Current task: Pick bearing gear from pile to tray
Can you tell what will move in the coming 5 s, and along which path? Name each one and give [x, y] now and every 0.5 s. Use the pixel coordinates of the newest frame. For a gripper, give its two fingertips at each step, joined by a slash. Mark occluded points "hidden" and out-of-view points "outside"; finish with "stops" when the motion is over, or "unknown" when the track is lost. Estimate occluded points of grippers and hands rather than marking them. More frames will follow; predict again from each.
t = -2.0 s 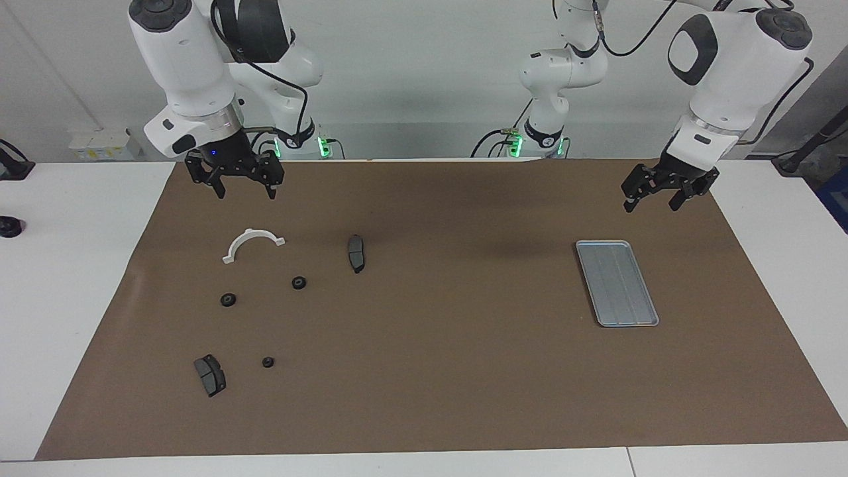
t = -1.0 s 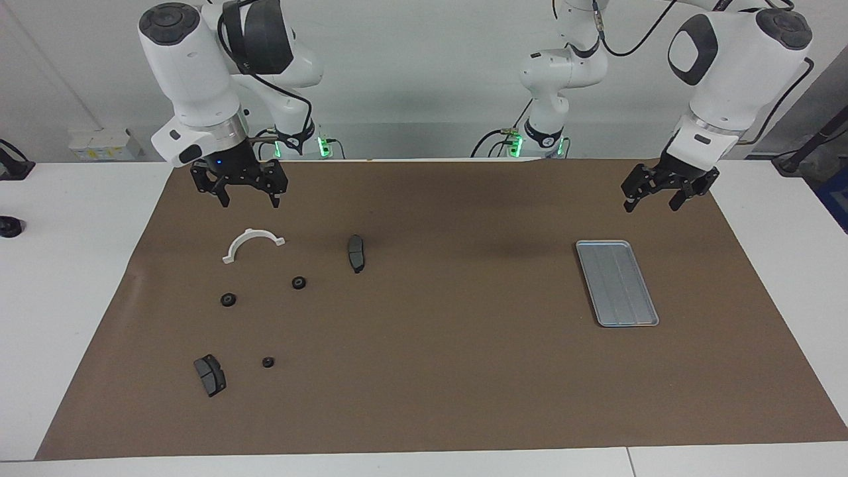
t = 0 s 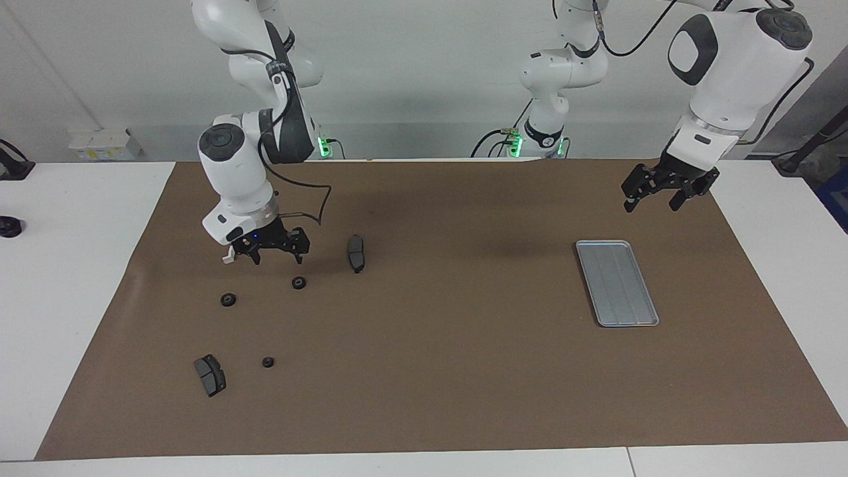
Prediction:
black bearing gear: [299, 282] [299, 282] [299, 282] [299, 282] [313, 284] [350, 282] [425, 276] [462, 272] stops
robot's left gripper: [631, 208]/[673, 206] [631, 208]/[673, 206] [631, 208]/[673, 206] [631, 208]/[673, 206] [631, 208]/[673, 206] [636, 208]/[677, 205] [639, 207]/[680, 205] [637, 208]/[679, 205] [638, 207]/[679, 204] [618, 213]/[658, 209] [521, 228]/[560, 225]
robot's right gripper: [258, 259]/[297, 259] [282, 283]/[319, 280] [287, 285]/[319, 283] [294, 286]/[311, 285] [303, 288]/[317, 288] [361, 282]/[375, 283] [434, 277]/[447, 279] [464, 272]/[477, 275] [460, 270]/[475, 272] [423, 267]/[460, 274] [346, 263]/[385, 269]

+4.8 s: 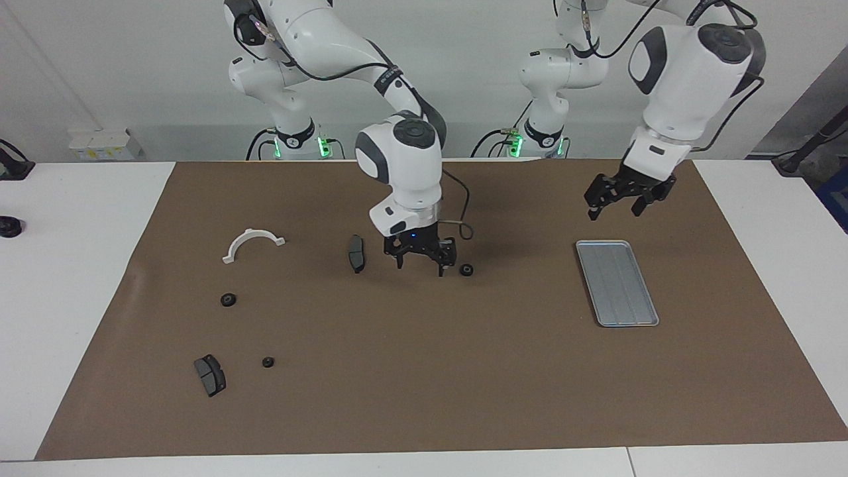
black bearing gear: [466, 270] [466, 270] [466, 270] [466, 270] [466, 270] [466, 270] [469, 272] [497, 282] [563, 283] [621, 275] [623, 273]
black bearing gear: [228, 299] [228, 299] [228, 299] [228, 299] [228, 299] [228, 299] [243, 298] [286, 293] [367, 284] [449, 275] [465, 276]
robot's left gripper: [564, 220]/[603, 215] [483, 241]/[520, 240] [464, 253]/[500, 252] [451, 271]/[484, 271] [453, 273]/[480, 273] [455, 273]/[474, 273] [460, 273]/[473, 274] [502, 290]/[516, 288] [584, 289]/[597, 287] [621, 274]/[634, 273] [612, 271]/[643, 270]
robot's right gripper: [379, 265]/[417, 273] [294, 268]/[335, 271] [227, 287]/[268, 285] [208, 300]/[247, 297] [210, 306]/[246, 303] [216, 302]/[243, 300] [228, 304]/[243, 303] [292, 295]/[307, 295] [382, 280]/[396, 282] [447, 275]/[460, 278] [458, 277]/[472, 279]

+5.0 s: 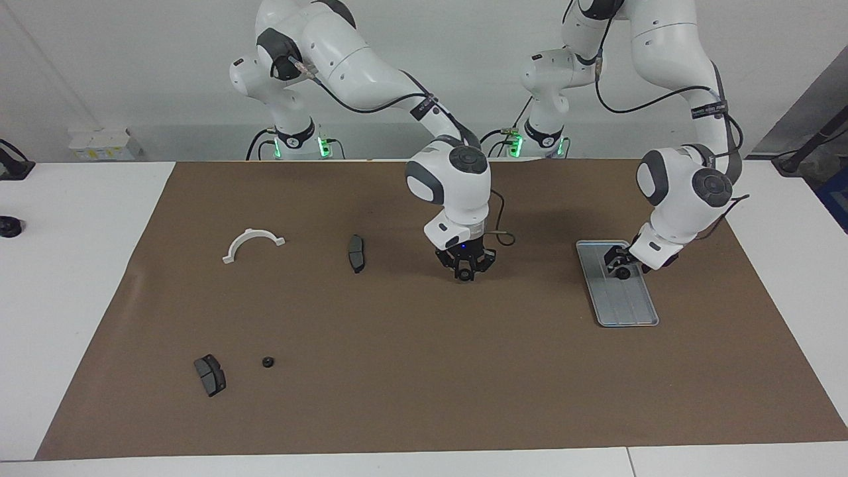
black bearing gear: [465, 276] [464, 278] [464, 280] [464, 280] [464, 280] [464, 280] [467, 281] [504, 289] [568, 289] [607, 277] [607, 278]
small black bearing gear: [268, 362] [268, 362] [268, 362] [268, 362] [268, 362] [268, 362] [268, 362] [268, 362] [291, 357] [373, 334] [440, 303]
robot's left gripper: [612, 271]/[643, 270] [578, 281]/[609, 280] [483, 278]/[512, 278] [454, 277]/[480, 278] [451, 281]/[475, 282] [450, 276]/[469, 277] [459, 278]/[471, 278] [538, 295]/[550, 293] [601, 276]/[613, 276] [595, 270]/[617, 271] [575, 273]/[606, 273]
robot's right gripper: [458, 277]/[471, 279] [433, 281]/[470, 287] [341, 294]/[382, 300] [251, 317]/[294, 317] [247, 351]/[288, 350] [253, 365]/[287, 363] [252, 366]/[280, 365] [260, 366]/[273, 365] [279, 360]/[289, 360] [382, 331]/[391, 332] [447, 301]/[456, 302]

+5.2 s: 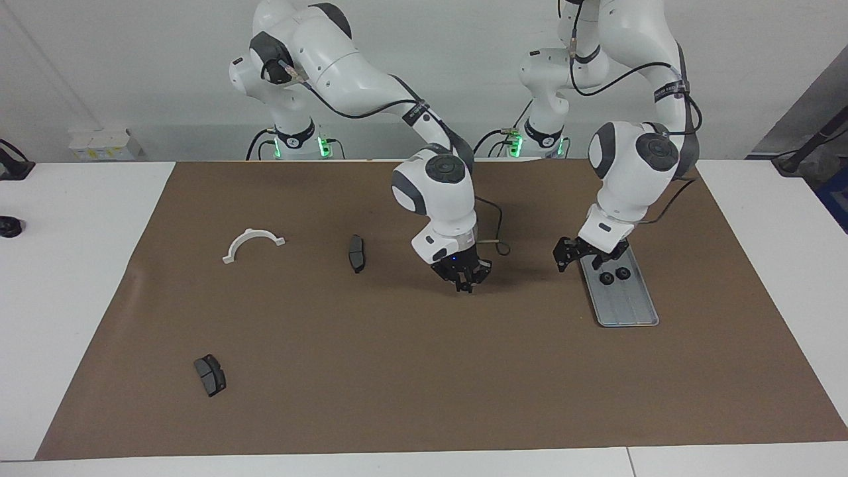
small black bearing gear: [465, 288] [470, 283] [472, 282] [472, 282] [472, 282] [472, 282] [486, 286] [559, 296] [598, 282] [597, 264] [596, 258]
robot's left gripper: [563, 269]/[594, 267] [557, 271]/[589, 268] [528, 282]/[559, 279] [456, 284]/[486, 283] [458, 284]/[480, 283] [463, 279]/[473, 279] [478, 285]/[486, 284] [563, 292]/[571, 291] [620, 267]/[628, 267] [600, 253]/[608, 253] [604, 253]/[641, 254]
robot's right gripper: [459, 291]/[469, 292] [458, 284]/[480, 286] [382, 278]/[422, 283] [281, 241]/[326, 247] [237, 212]/[285, 214] [238, 202]/[286, 203] [241, 197]/[287, 196] stops

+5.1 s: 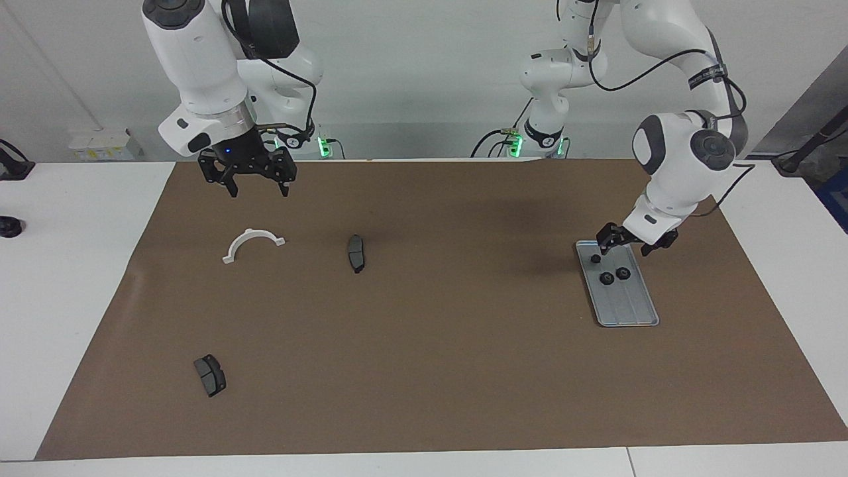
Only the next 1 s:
robot's left gripper: [612, 245]/[652, 246] [637, 200]/[681, 201] [623, 184]/[669, 187]

